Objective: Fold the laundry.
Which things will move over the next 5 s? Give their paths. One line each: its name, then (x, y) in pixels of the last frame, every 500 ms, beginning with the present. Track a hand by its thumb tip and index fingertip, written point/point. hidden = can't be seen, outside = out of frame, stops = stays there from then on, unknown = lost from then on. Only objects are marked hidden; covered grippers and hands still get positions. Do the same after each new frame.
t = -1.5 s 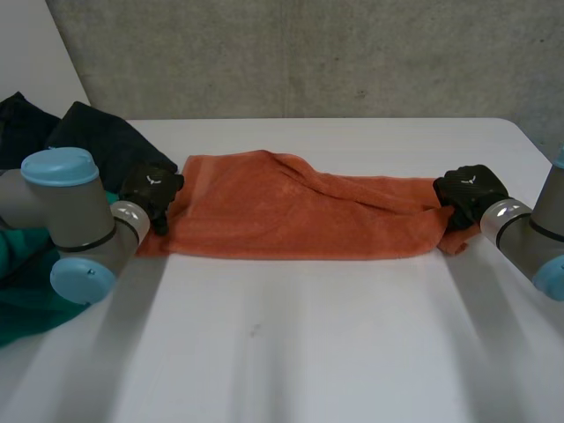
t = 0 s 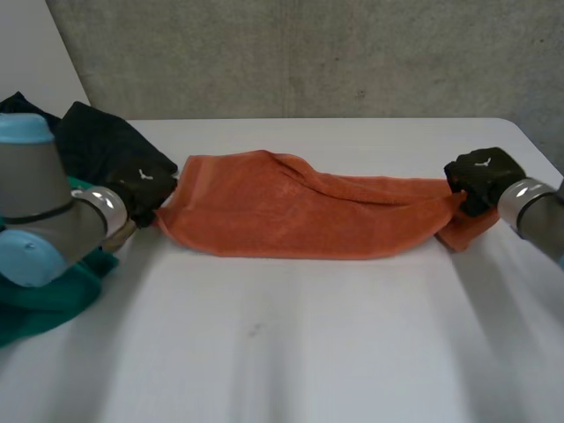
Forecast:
orange towel: (308, 210) (310, 212) (310, 206) (298, 191) (286, 186) (287, 146) (288, 107) (286, 110) (279, 215) (286, 214) (303, 217)
left black-gloved robot hand: (151, 219)/(161, 205) (128, 199)/(134, 184) (137, 162)/(143, 150) (139, 117)/(141, 102) (129, 119)/(130, 105) (120, 107)/(121, 93) (112, 95)/(112, 81) (111, 108)/(111, 94) (127, 175)/(130, 162) (121, 166)/(124, 151) (114, 144)/(116, 127)
right black-gloved robot hand: (464, 209)/(455, 192) (443, 180)/(436, 164) (474, 163)/(456, 103) (449, 234)/(430, 201) (443, 196)/(435, 182) (440, 164)/(432, 148) (438, 133)/(428, 115) (431, 143)/(421, 125) (419, 237)/(409, 224) (439, 198)/(432, 187) (483, 146)/(476, 134)

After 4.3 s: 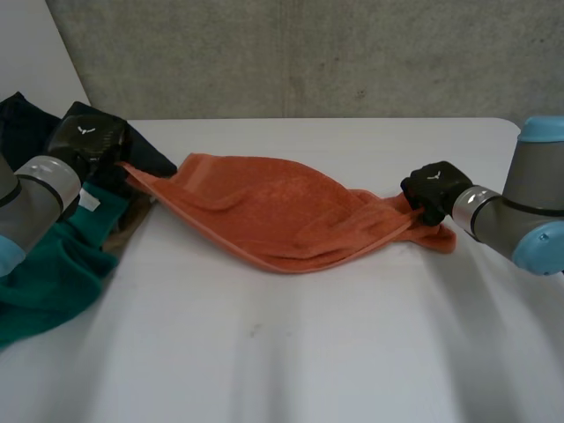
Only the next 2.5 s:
orange towel: (279, 212) (296, 216) (305, 136) (304, 81) (315, 202) (328, 241)
left black-gloved robot hand: (123, 174)/(127, 161) (117, 152)/(119, 136) (113, 139)/(115, 122) outside (135, 207)/(143, 192) (129, 228)/(140, 209)
right black-gloved robot hand: (421, 219)/(414, 208) (465, 167)/(458, 155) (492, 136)/(485, 123) outside (487, 216)/(479, 204) (509, 236)/(497, 224)

